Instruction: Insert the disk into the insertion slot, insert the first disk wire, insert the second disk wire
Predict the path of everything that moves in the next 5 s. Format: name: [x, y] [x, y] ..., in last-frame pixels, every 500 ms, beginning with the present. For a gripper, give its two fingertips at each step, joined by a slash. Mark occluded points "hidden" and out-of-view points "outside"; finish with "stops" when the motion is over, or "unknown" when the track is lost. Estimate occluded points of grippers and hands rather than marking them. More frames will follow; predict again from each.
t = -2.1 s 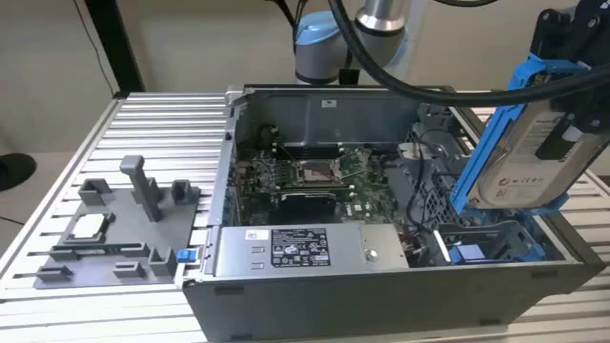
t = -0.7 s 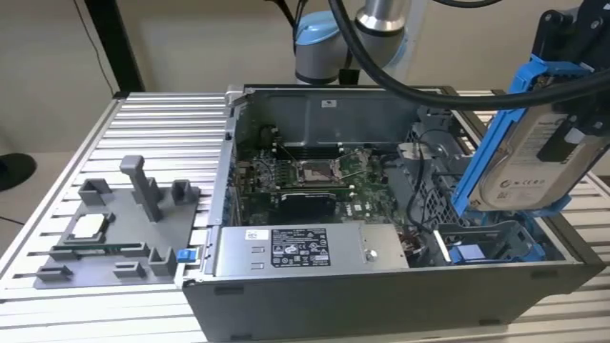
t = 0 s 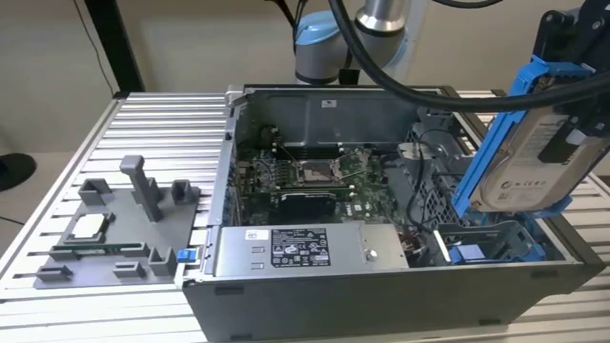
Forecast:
hard disk in blue caddy: [533, 144] [533, 145] [534, 146] [535, 147] [536, 148] [537, 149] [537, 149] [538, 150] [539, 152] [539, 153] [535, 159]
gripper: [539, 149]/[539, 149] [540, 150]/[540, 150] [541, 151]/[541, 151] [541, 152]/[541, 152] [542, 152]/[542, 152] [543, 153]/[543, 153] [544, 154]/[544, 154] [544, 155]/[544, 155] [545, 155]/[545, 155] [545, 157]/[545, 157] [542, 162]/[542, 162]

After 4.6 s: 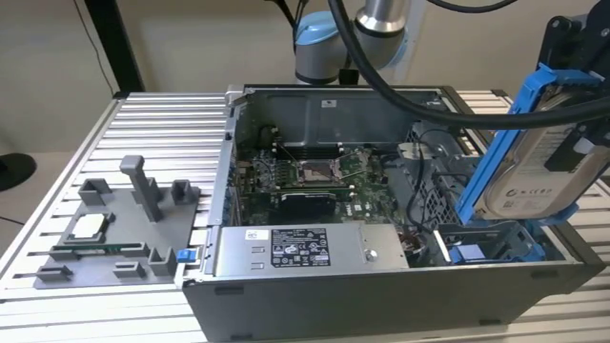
hard disk in blue caddy: [539, 153] [534, 160] [530, 163] [526, 162] [523, 166] [519, 170] stops
gripper: [545, 157]/[545, 157] [540, 164]/[540, 164] [536, 167]/[536, 167] [531, 164]/[531, 164] [527, 167]/[527, 167] [524, 171]/[524, 171] stops

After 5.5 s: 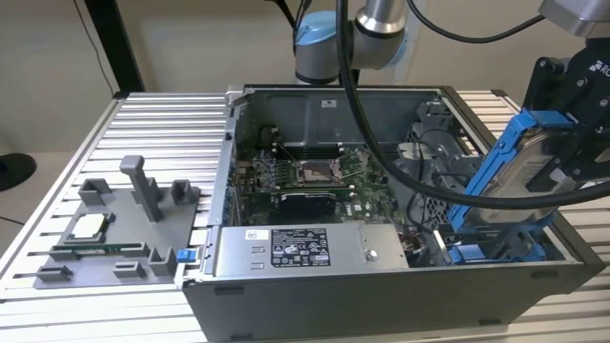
hard disk in blue caddy: [521, 178] [519, 182] [515, 190] [510, 196] [506, 200] [504, 202] [502, 205] [499, 210] [496, 213] [494, 216] [491, 219]
gripper: [528, 177]/[528, 177] [526, 181]/[526, 181] [521, 188]/[521, 188] [516, 192]/[516, 192] [513, 196]/[513, 196] [511, 198]/[511, 198] [509, 201]/[509, 201] [505, 205]/[505, 205] [502, 209]/[502, 209] [499, 213]/[499, 213] [497, 215]/[497, 215]

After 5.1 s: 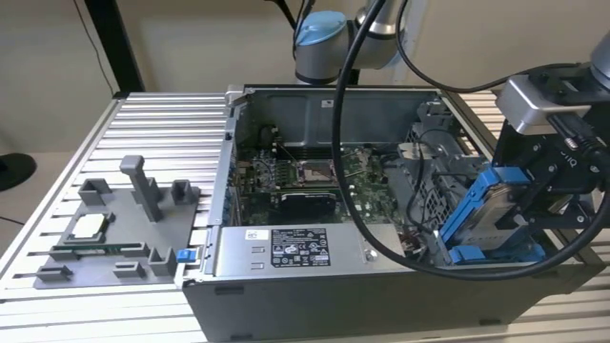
hard disk in blue caddy: [491, 220] [491, 220] [491, 220] [491, 220] [487, 229] [482, 238] [478, 247] [474, 255] stops
gripper: [497, 215]/[497, 215] [497, 215]/[497, 215] [497, 215]/[497, 215] [497, 215]/[497, 215] [487, 180]/[524, 244] [487, 180]/[524, 244] [487, 180]/[524, 244] [489, 177]/[527, 241] [494, 170]/[533, 235] [494, 165]/[534, 230] [489, 159]/[526, 221]

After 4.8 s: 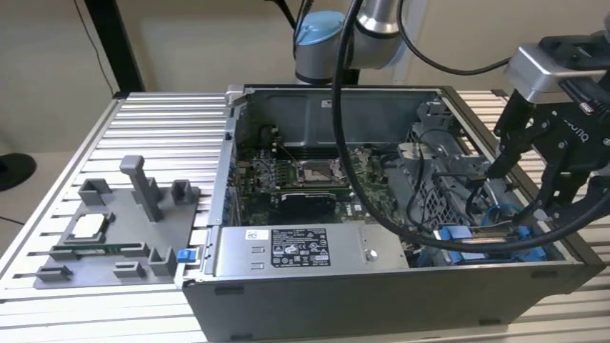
gripper: [491, 162]/[530, 225] [485, 155]/[521, 216] [478, 152]/[513, 211] [474, 152]/[508, 210] [472, 152]/[505, 210] [471, 151]/[504, 209] [470, 151]/[503, 208] [470, 150]/[503, 207] stops

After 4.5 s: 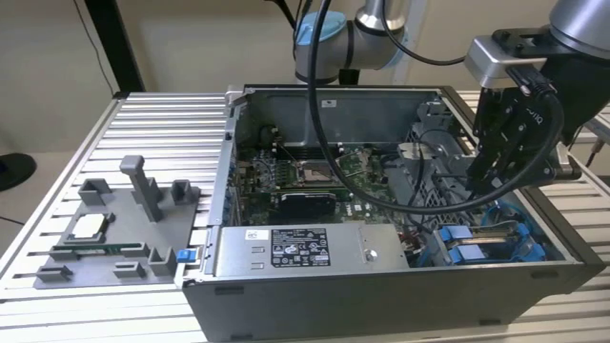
gripper: [468, 149]/[501, 206] [467, 149]/[499, 205] [465, 149]/[496, 205] [464, 149]/[495, 205] [464, 149]/[495, 205] [473, 182]/[473, 182] [473, 181]/[473, 181] [473, 181]/[473, 181] [473, 181]/[473, 181] [475, 184]/[475, 184] [480, 192]/[480, 192]

